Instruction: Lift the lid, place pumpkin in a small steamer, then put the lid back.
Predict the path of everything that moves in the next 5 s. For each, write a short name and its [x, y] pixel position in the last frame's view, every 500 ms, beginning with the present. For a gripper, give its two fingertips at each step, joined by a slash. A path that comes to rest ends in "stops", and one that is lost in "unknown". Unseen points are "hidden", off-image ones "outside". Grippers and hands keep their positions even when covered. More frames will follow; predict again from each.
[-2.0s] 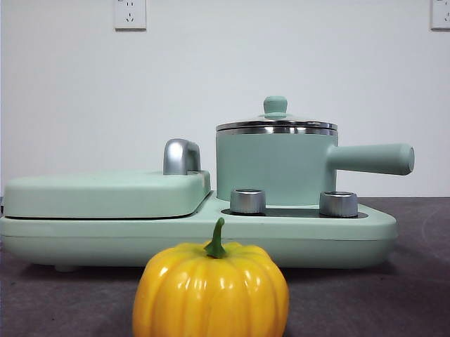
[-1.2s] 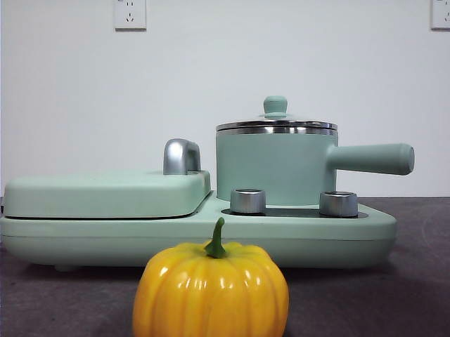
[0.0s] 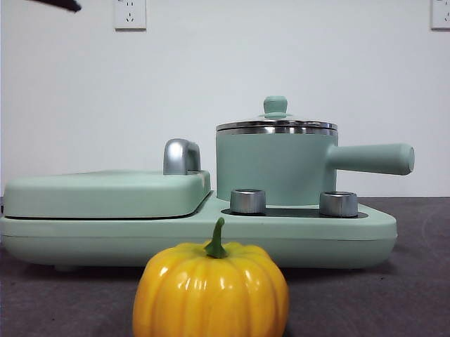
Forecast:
glass lid with green knob: [276, 117] [276, 117] [276, 117] [276, 117] [276, 117] [276, 117] [276, 117] [277, 117] [267, 101] [201, 81] [137, 75]
left gripper: [79, 9]/[111, 0] [83, 43]/[116, 0] [165, 42]/[200, 1] [233, 63]/[275, 28] [264, 98]/[311, 80] [253, 117]/[302, 105] [257, 117]/[301, 109] [264, 114]/[291, 111] [255, 93]/[278, 91] [191, 70]/[213, 69] [129, 65]/[150, 65]
right gripper: outside outside outside outside outside outside outside outside [390, 0]/[434, 8] [291, 35]/[351, 70] [189, 110]/[272, 152]

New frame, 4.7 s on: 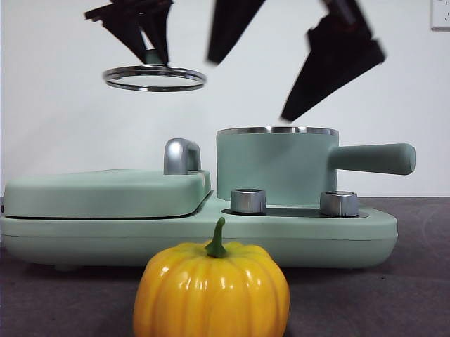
glass lid with green knob: [155, 74] [122, 76] [99, 78] [94, 79] [93, 79] [93, 79] [93, 79] [93, 79] [97, 78] [145, 74] [234, 59]
yellow toy pumpkin: [211, 292] [211, 292] [212, 292] [212, 232] [234, 127] [267, 125] [267, 155] hidden hidden hidden hidden
left gripper: [146, 63]/[167, 63] [114, 67]/[135, 67] [92, 69]/[112, 69] [86, 69]/[107, 69] [84, 69]/[106, 69] [84, 69]/[106, 69] [84, 69]/[106, 69] [84, 69]/[106, 69] [88, 68]/[110, 68] [134, 62]/[156, 61] [218, 43]/[244, 40]
right gripper: [213, 62]/[285, 119] [168, 152]/[260, 182] [148, 256]/[254, 254] [162, 267]/[267, 250] [197, 145]/[274, 146] [240, 137]/[294, 142] [240, 168]/[294, 171] [234, 170]/[296, 174] [251, 69]/[309, 81] outside outside

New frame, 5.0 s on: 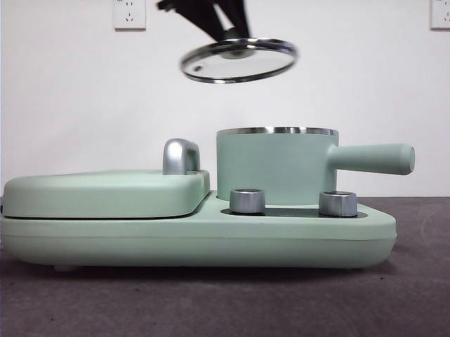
glass lid with green knob: [238, 58] [269, 101] [279, 110] [279, 114] [278, 117] stops
left gripper: [221, 42]/[247, 39] [256, 91]/[280, 90] [266, 102]/[290, 100] [267, 109]/[290, 107] [264, 114]/[292, 111] [215, 46]/[253, 44] outside outside outside outside outside

